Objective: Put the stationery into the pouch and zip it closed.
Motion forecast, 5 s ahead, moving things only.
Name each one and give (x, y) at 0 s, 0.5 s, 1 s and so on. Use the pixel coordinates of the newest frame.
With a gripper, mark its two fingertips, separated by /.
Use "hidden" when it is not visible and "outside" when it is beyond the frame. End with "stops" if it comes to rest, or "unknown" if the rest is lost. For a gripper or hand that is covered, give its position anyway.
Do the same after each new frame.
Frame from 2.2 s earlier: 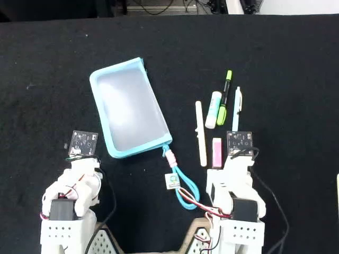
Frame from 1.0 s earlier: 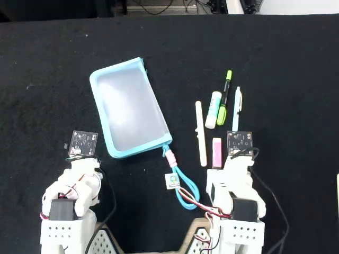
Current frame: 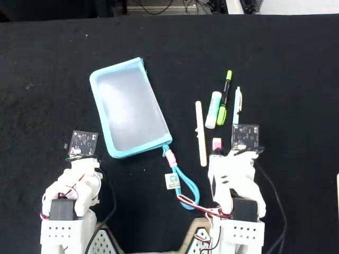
translucent blue zipper pouch: (130, 108) (130, 108) (130, 108) (130, 108) (130, 108) (130, 108) (130, 106) (128, 102) (124, 100) (115, 98) (106, 97)
left gripper: (89, 160)/(85, 159) (89, 160)/(85, 159) (89, 160)/(85, 159) (79, 149)/(71, 149) (63, 133)/(47, 137) (73, 123)/(50, 128) (93, 122)/(69, 125) (106, 125)/(85, 125) (113, 127)/(92, 126) (108, 128)/(88, 127) (104, 129)/(84, 128)
right gripper: (231, 149)/(236, 149) (230, 134)/(235, 134) (229, 119)/(234, 118) (218, 112)/(230, 107) (184, 129)/(201, 119) (166, 151)/(179, 142) (167, 150)/(176, 144) (168, 139)/(176, 134) (164, 136)/(169, 132) (149, 144)/(155, 140) (135, 152)/(140, 148)

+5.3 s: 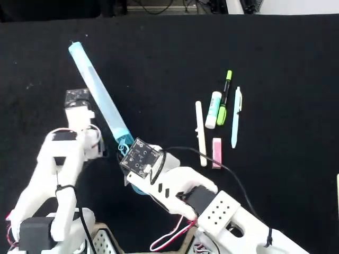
translucent blue zipper pouch: (101, 96) (97, 102) (93, 107) (91, 108) (91, 107) (92, 105) (92, 101) (103, 103) (120, 109) (137, 114) (138, 114)
left gripper: (102, 130)/(81, 129) (100, 127)/(78, 125) (98, 125)/(75, 121) (108, 135)/(85, 125) (121, 149)/(100, 132) (118, 145)/(101, 131) (116, 138)/(107, 130) (108, 128)/(101, 124) (97, 116)/(86, 113) (85, 105)/(71, 102) (111, 121)/(88, 114)
right gripper: (126, 157)/(131, 153) (129, 159)/(133, 154) (131, 161)/(135, 156) (133, 162)/(137, 157) (133, 162)/(138, 157) (133, 161)/(137, 156) (138, 156)/(142, 151) (144, 145)/(149, 140) (149, 133)/(154, 126) (155, 121)/(159, 113) (155, 121)/(160, 113)

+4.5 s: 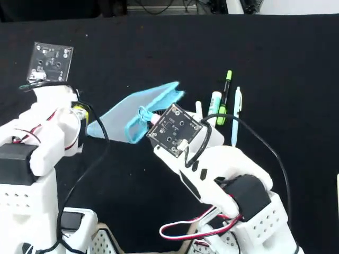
translucent blue zipper pouch: (137, 114) (138, 114) (139, 113) (140, 112) (142, 111) (143, 110) (144, 110) (141, 110) (137, 110) (128, 112) (101, 110)
left gripper: (85, 105)/(71, 102) (111, 121)/(88, 114) (137, 137)/(105, 127) (136, 132)/(108, 123) (129, 122)/(106, 115) (130, 120)/(112, 114) (137, 123)/(121, 116) (132, 122)/(120, 117) (122, 123)/(117, 119) (101, 118)/(98, 115) (73, 106)/(68, 104)
right gripper: (155, 121)/(159, 113) (155, 121)/(160, 113) (155, 121)/(160, 113) (155, 121)/(160, 113) (155, 121)/(160, 113) (155, 121)/(160, 113) (155, 121)/(159, 113) (153, 122)/(158, 115) (152, 123)/(157, 116) (159, 123)/(164, 115) (168, 113)/(175, 104)

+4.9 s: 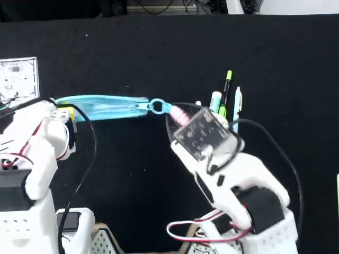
translucent blue zipper pouch: (101, 108) (105, 115) (103, 113) (102, 113) (102, 112) (102, 110) (101, 110) (103, 116) (106, 120) (108, 121) (110, 123)
left gripper: (70, 105)/(66, 103) (81, 108)/(77, 106) (77, 108)/(73, 106) (74, 108)/(70, 106) (74, 107)/(70, 105) (73, 106)/(70, 103) (72, 109)/(69, 106) (76, 115)/(72, 112) (77, 118)/(73, 115) (78, 119)/(74, 117) (79, 120)/(75, 117)
right gripper: (169, 113)/(176, 104) (166, 112)/(173, 105) (167, 112)/(173, 105) (167, 112)/(173, 105) (167, 113)/(175, 105) (166, 117)/(178, 105) (176, 117)/(198, 102) (213, 93)/(234, 89) (212, 93)/(230, 92) (210, 97)/(225, 97) (211, 100)/(223, 102)

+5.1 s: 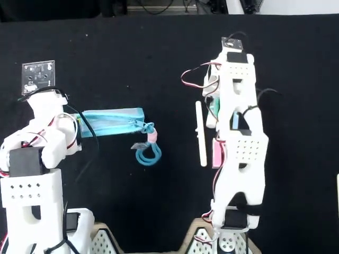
white and teal glue stick: (214, 110) (212, 105) (244, 103) (269, 132) (262, 154) (261, 158) (265, 159) (266, 160) (266, 160) (266, 159) (267, 156)
right gripper: (211, 101)/(222, 103) (209, 98)/(219, 100) (240, 94)/(251, 97) (265, 125)/(275, 128) (258, 147)/(268, 150) (257, 152)/(269, 154) (259, 156)/(274, 155) (259, 160)/(274, 159) (260, 161)/(272, 160) (261, 160)/(272, 159) (262, 156)/(273, 155)

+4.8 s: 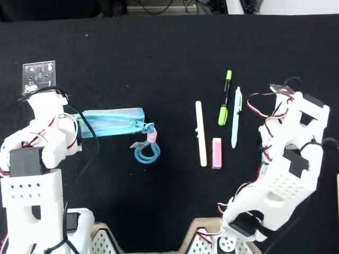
white and teal glue stick: (266, 159) (268, 151) (230, 128) (178, 105) (146, 112) (114, 118) (101, 121) (102, 122) (98, 125) (95, 127) (95, 127)
right gripper: (261, 160)/(272, 159) (262, 150)/(274, 150) (221, 126)/(237, 120) (165, 102)/(186, 90) (133, 111)/(150, 97) (102, 119)/(115, 104) (89, 123)/(101, 107) (91, 124)/(101, 109) (94, 126)/(104, 110) (149, 105)/(164, 92) (205, 94)/(226, 86)

